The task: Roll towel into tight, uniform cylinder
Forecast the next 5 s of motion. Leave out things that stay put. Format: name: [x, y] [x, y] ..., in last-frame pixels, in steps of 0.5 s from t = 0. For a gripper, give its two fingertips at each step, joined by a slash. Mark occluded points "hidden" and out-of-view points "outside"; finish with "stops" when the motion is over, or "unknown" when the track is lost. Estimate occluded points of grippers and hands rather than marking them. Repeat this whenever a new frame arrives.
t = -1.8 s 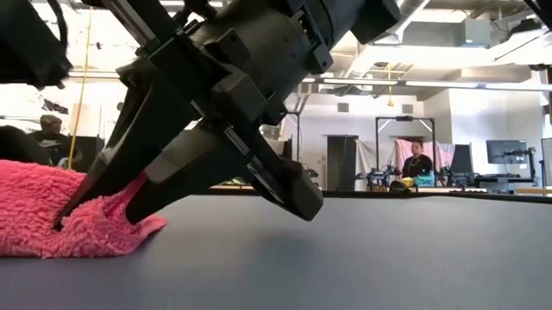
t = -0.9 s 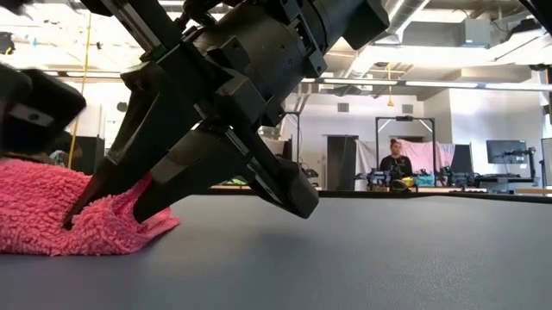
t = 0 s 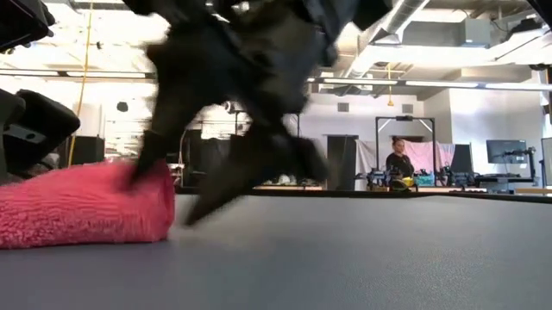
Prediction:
pink towel: [67, 208] [64, 195] [64, 197] [64, 199] [62, 199] [61, 198] [61, 196] [60, 204] [60, 208] [58, 207] [55, 208]
right gripper: [126, 189]/[187, 224] [150, 157]/[191, 164] [77, 130]/[105, 131] [70, 180]/[87, 175] [88, 207]/[103, 200] [100, 217]/[113, 211] [44, 180]/[63, 179] [23, 226]/[45, 223] [54, 237]/[80, 229] [60, 215]/[100, 205] [45, 207]/[103, 205]

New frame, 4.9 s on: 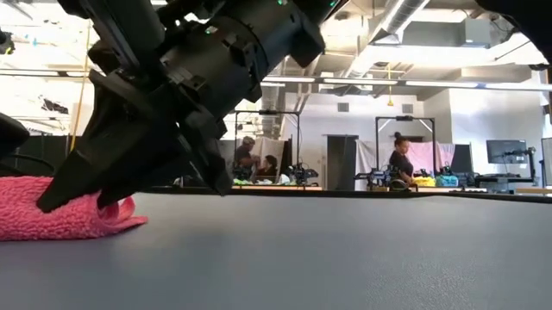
pink towel: [55, 208] [52, 204] [52, 201] [52, 201] [52, 201] [52, 201] [52, 202] [49, 201] stops
right gripper: [41, 208]/[101, 206] [57, 203]/[112, 204] [65, 200]/[117, 203] [67, 197]/[116, 201] [67, 196]/[116, 201] [67, 196]/[116, 201] [67, 196]/[116, 201] [60, 190]/[108, 196] [68, 183]/[105, 192] [99, 179]/[117, 194] [117, 183]/[127, 199]

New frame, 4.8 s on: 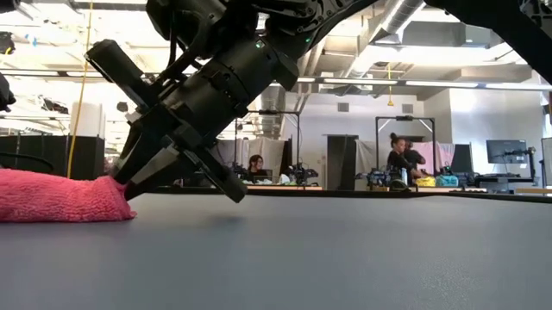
pink towel: [50, 197] [50, 196] [50, 195] [50, 194] [51, 194] [53, 193] [59, 193] [59, 195] [61, 196] stops
left gripper: outside outside outside [17, 159]/[45, 163] [20, 170]/[37, 168] [22, 178]/[31, 172] [23, 177]/[37, 170] [39, 175]/[64, 171] [34, 189]/[58, 182] [32, 198]/[55, 189] [34, 198]/[57, 190]
right gripper: [116, 183]/[126, 198] [119, 184]/[128, 200] [122, 186]/[131, 202] [123, 186]/[133, 204] [123, 183]/[136, 205] [120, 181]/[141, 207] [109, 180]/[154, 210] [112, 168]/[155, 199] [128, 108]/[161, 141] [120, 110]/[142, 131] [110, 177]/[123, 181]

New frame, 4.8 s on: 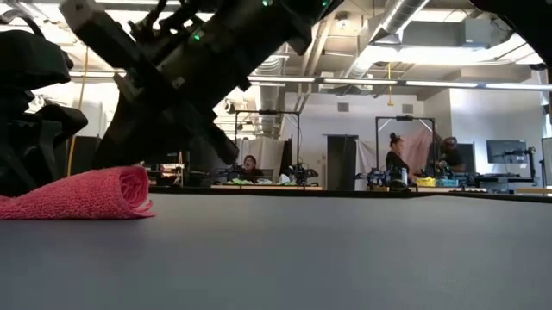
pink towel: [62, 197] [64, 201] [63, 198] [62, 194] [61, 194] [81, 193] [116, 189] stops
left gripper: [34, 198]/[57, 189] [34, 198]/[57, 190] [42, 165]/[65, 163] [62, 128]/[92, 135] [62, 168]/[98, 166] [59, 194]/[102, 187] [55, 184]/[146, 185] [73, 157]/[136, 160] [117, 118]/[135, 130] [137, 84]/[148, 102] [146, 72]/[154, 91]
right gripper: [93, 167]/[108, 170] [135, 193]/[147, 198] [155, 188]/[164, 192] [206, 145]/[213, 148] [271, 111]/[277, 114] [314, 112]/[319, 115] [342, 100]/[346, 103] [347, 90]/[351, 93] [362, 90]/[366, 93] [389, 99]/[392, 103] [414, 113]/[416, 118]

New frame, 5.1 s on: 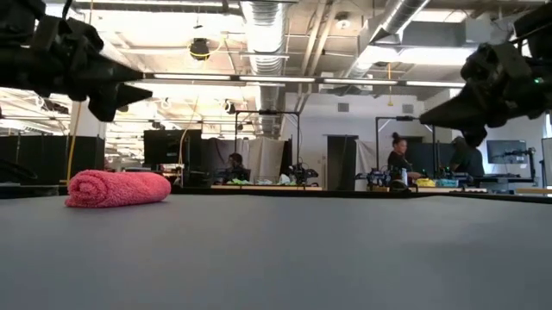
left gripper: [144, 76]/[153, 94] [135, 85]/[148, 106] stops
right gripper: [418, 118]/[420, 122] [423, 108]/[424, 112] stops

